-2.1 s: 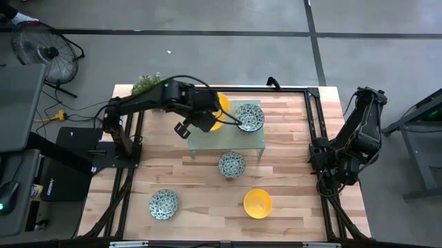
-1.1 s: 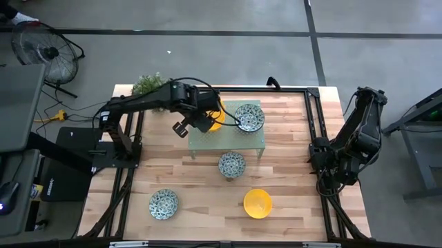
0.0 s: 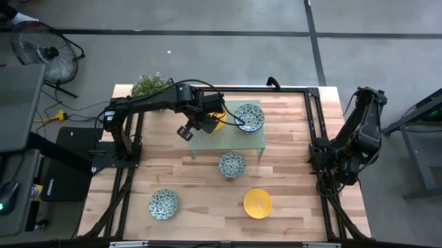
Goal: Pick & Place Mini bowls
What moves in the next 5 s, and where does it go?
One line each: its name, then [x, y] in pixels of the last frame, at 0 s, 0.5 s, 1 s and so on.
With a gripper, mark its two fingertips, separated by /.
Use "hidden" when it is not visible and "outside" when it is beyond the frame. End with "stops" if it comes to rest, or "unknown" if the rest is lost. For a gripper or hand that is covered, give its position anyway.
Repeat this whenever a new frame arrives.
robot's left gripper: [203, 124]/[203, 124] [208, 121]/[207, 123] [208, 117]/[205, 123] [204, 118]/[200, 124] [205, 118]/[203, 125] [191, 143]/[189, 149] [177, 165]/[177, 171] [162, 188]/[165, 194] [152, 194]/[156, 199] stops
robot's right gripper: [310, 173]/[308, 163] [312, 174]/[309, 165] [312, 174]/[309, 165] [312, 175]/[310, 165] [312, 175]/[310, 165] [312, 175]/[311, 165] [312, 174]/[310, 165] [311, 175]/[310, 165] [310, 181]/[308, 172] [310, 188]/[308, 179] [310, 190]/[307, 181]

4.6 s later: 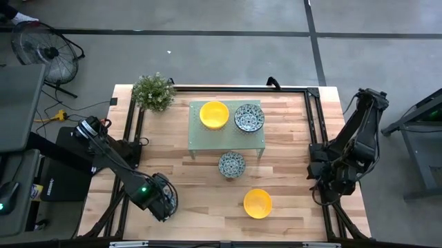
blue-green patterned bowl: [164, 205] [163, 205] [163, 205] [166, 209] [181, 205] [204, 194] [229, 174] [241, 147] [247, 115] [246, 114] [244, 113]
robot's left gripper: [150, 195]/[154, 200] [150, 193]/[154, 197] [153, 194]/[157, 199] [158, 198]/[158, 199] [170, 198]/[170, 198] [199, 181]/[199, 181] [225, 159]/[226, 159] [238, 131]/[238, 132] [244, 105]/[244, 105] [243, 102]/[243, 102] [238, 103]/[238, 103]
robot's right gripper: [310, 189]/[308, 180] [309, 190]/[307, 181] [309, 191]/[307, 181] [309, 191]/[307, 181] [309, 191]/[306, 181] [307, 209]/[299, 199] [306, 214]/[300, 204] [302, 211]/[298, 201] [298, 208]/[295, 197] stops

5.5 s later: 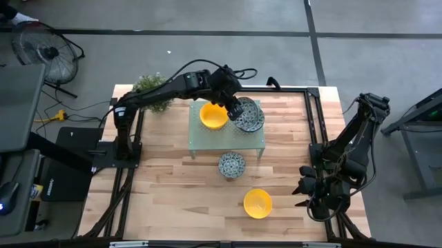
robot's left gripper: [239, 103]/[239, 103] [242, 106]/[243, 106] [243, 107]/[243, 107] [243, 108]/[243, 109] [245, 107]/[245, 107] [239, 109]/[240, 110] [239, 108]/[241, 110] [243, 106]/[244, 108] [244, 102]/[245, 104] [243, 103]/[243, 106] [246, 111]/[247, 115]

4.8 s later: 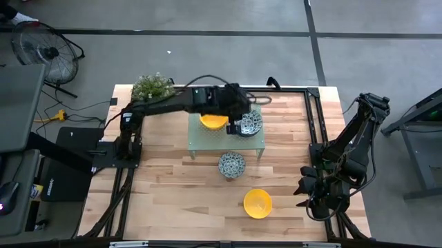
robot's left gripper: [244, 107]/[244, 111] [247, 111]/[247, 114] [246, 108]/[247, 112] [235, 109]/[236, 112] [239, 115]/[240, 118] [240, 116]/[240, 120] [238, 118]/[239, 121] [236, 121]/[236, 124] [241, 115]/[241, 119] [232, 128]/[231, 131] [204, 150]/[203, 153]
robot's right gripper: [297, 206]/[294, 195] [298, 207]/[296, 197] [301, 207]/[298, 196] [302, 207]/[299, 197] [301, 207]/[298, 196] [301, 207]/[299, 196] [301, 207]/[299, 196] [301, 206]/[298, 196] [296, 202]/[294, 192] [281, 202]/[279, 191] [265, 206]/[268, 198]

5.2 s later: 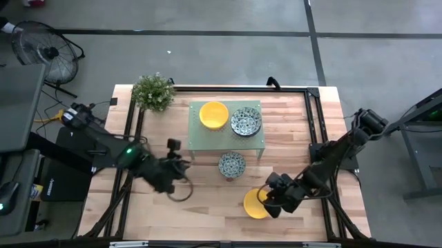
yellow bowl: [258, 203] [258, 203] [259, 204] [261, 206] [259, 206] [252, 201] [245, 197] stops
robot's left gripper: [191, 161]/[191, 164] [185, 171]/[185, 175] [186, 173]/[186, 176] [186, 173]/[186, 176] [186, 174]/[185, 178] [192, 181]/[191, 184] [207, 185]/[205, 187] [225, 188]/[223, 189] [229, 190]/[227, 190] [231, 190]/[229, 191] [232, 192]/[230, 192]
robot's right gripper: [262, 203]/[266, 196] [268, 201]/[274, 195] [269, 202]/[274, 196] [269, 199]/[271, 197] [272, 201]/[272, 201] [260, 195]/[260, 195] [254, 189]/[254, 189] [254, 188]/[254, 188] [255, 187]/[255, 187] [253, 187]/[253, 187] [250, 185]/[250, 185]

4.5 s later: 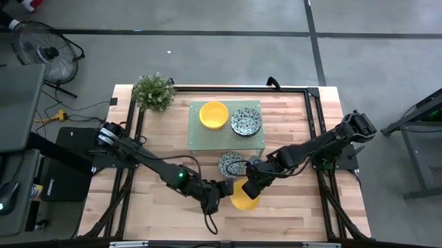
yellow bowl: [244, 194] [243, 195] [242, 195] [241, 194] [240, 194] [240, 192] [226, 180] [214, 167] [214, 143] [214, 114] [214, 110]
robot's left gripper: [231, 190]/[229, 191] [232, 192]/[230, 192] [231, 192]/[228, 193] [229, 193]/[229, 193] [229, 193]/[229, 193] [228, 194]/[228, 194] [213, 185]/[213, 185] [202, 174]/[202, 174] [202, 154]/[202, 154] [204, 121]/[204, 121] [204, 118]/[204, 118]
robot's right gripper: [253, 187]/[253, 187] [250, 185]/[250, 185] [250, 186]/[250, 186] [249, 186]/[249, 186] [245, 187]/[247, 184] [248, 177]/[251, 173] [266, 176]/[270, 171] [264, 197]/[267, 191] [258, 202]/[261, 196] stops

